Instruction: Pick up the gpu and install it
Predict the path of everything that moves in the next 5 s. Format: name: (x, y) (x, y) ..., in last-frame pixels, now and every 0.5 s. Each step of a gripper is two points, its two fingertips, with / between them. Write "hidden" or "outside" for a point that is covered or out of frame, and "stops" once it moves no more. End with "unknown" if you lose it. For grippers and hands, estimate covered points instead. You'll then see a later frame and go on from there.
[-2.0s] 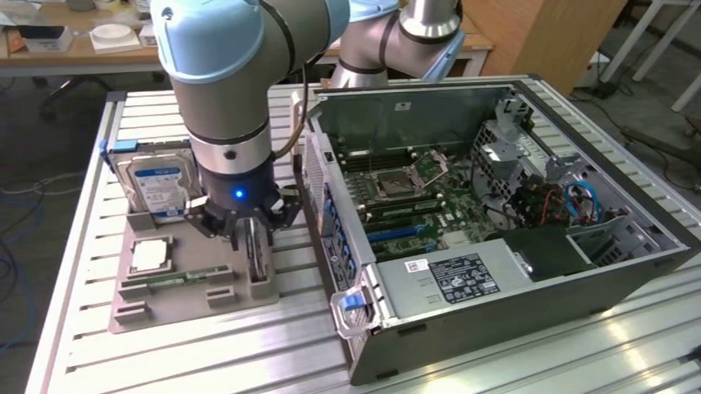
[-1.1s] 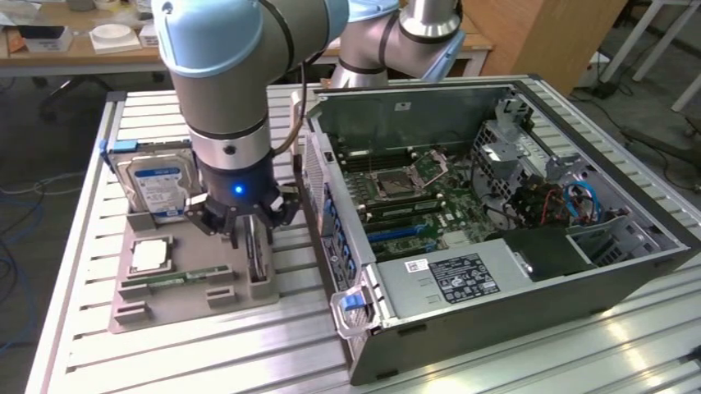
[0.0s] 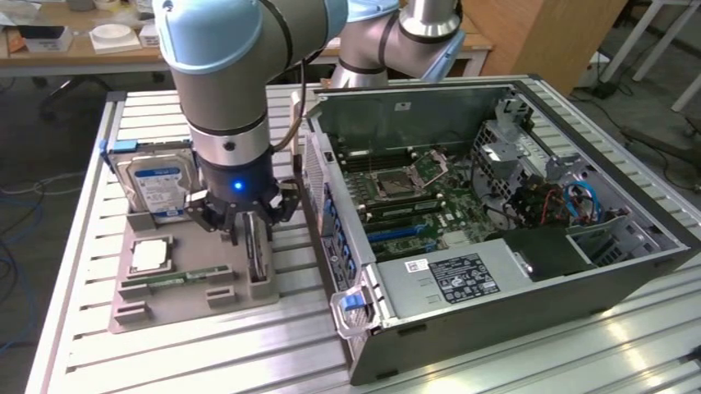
graphics card: (254, 243) (254, 243) (254, 243) (254, 243) (254, 242) (253, 241) (253, 240) (253, 238) (252, 235) (252, 231) (251, 227)
black two-finger gripper: (234, 243)/(271, 239) (234, 242)/(271, 238) (234, 241)/(271, 237) (234, 241)/(271, 236) (239, 241)/(266, 237) (243, 241)/(262, 238) (244, 240)/(261, 238) (244, 239)/(261, 237) (244, 236)/(260, 234) (243, 231)/(260, 229) (242, 227)/(260, 224)

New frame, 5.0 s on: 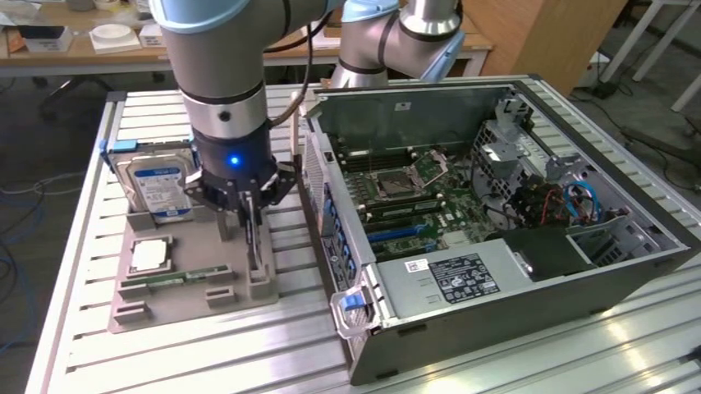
graphics card: (251, 227) (250, 223) (249, 218) (248, 213) (248, 208) (247, 204) (247, 200) (247, 197) (246, 192) (246, 188) (246, 184)
black two-finger gripper: (242, 227)/(260, 224) (241, 224)/(259, 222) (240, 220)/(258, 217) (240, 214)/(257, 212) (239, 208)/(257, 206) (238, 204)/(257, 202) (238, 200)/(257, 198) (238, 197)/(256, 194) (237, 193)/(256, 191) (237, 189)/(256, 187) (236, 185)/(255, 183)

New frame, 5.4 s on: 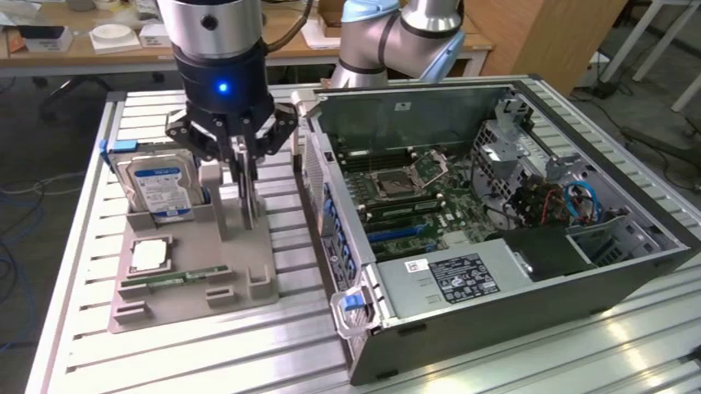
graphics card: (245, 181) (245, 176) (245, 172) (244, 168) (244, 164) (243, 158) (242, 152) (241, 145) (240, 138) (239, 132) (238, 125)
black two-finger gripper: (235, 182)/(255, 180) (235, 177)/(255, 175) (235, 172)/(254, 170) (234, 168)/(254, 166) (233, 164)/(253, 162) (233, 158)/(252, 156) (232, 152)/(252, 150) (231, 145)/(251, 143) (230, 138)/(250, 136) (229, 132)/(249, 129) (228, 125)/(249, 123)

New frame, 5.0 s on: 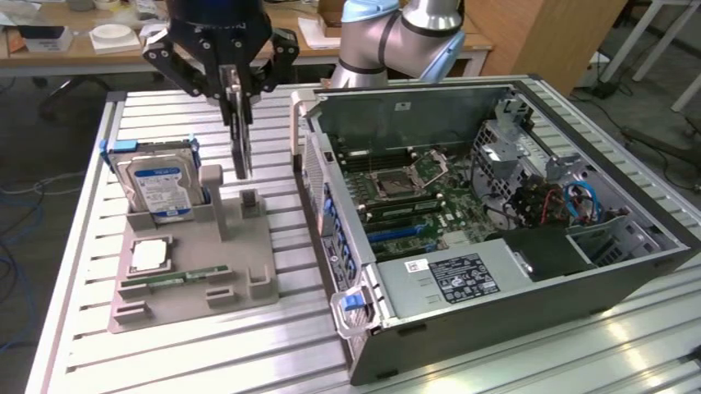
graphics card: (238, 125) (237, 116) (235, 108) (235, 102) (237, 100) (249, 99) (262, 98) (276, 98) (289, 97) (299, 97) (310, 97)
black two-finger gripper: (228, 125)/(249, 123) (226, 117)/(248, 114) (224, 109)/(247, 106) (224, 103)/(247, 101) (225, 101)/(248, 99) (237, 100)/(259, 98) (251, 100)/(273, 97) (265, 99)/(286, 97) (278, 98)/(299, 96) (288, 98)/(309, 96) (299, 97)/(319, 95)

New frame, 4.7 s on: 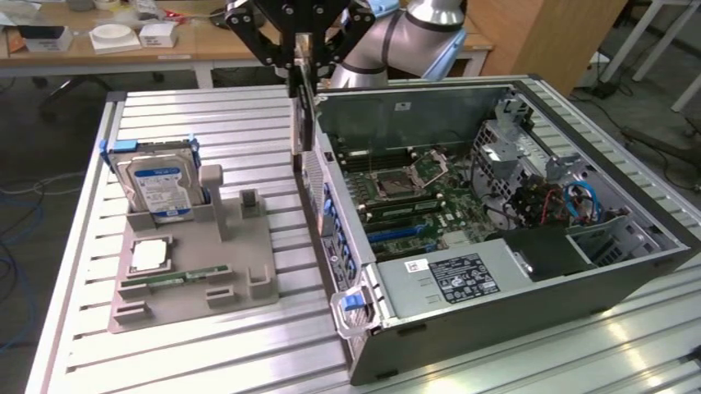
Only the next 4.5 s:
graphics card: (303, 97) (314, 97) (325, 96) (336, 96) (346, 96) (355, 96) (365, 96) (374, 96) (383, 96) (393, 96)
black two-finger gripper: (292, 97)/(313, 95) (303, 97)/(324, 95) (314, 97)/(335, 95) (326, 96)/(346, 94) (336, 96)/(356, 94) (345, 95)/(364, 94) (354, 95)/(373, 94) (364, 94)/(382, 95) (373, 94)/(392, 95) (383, 93)/(401, 95)

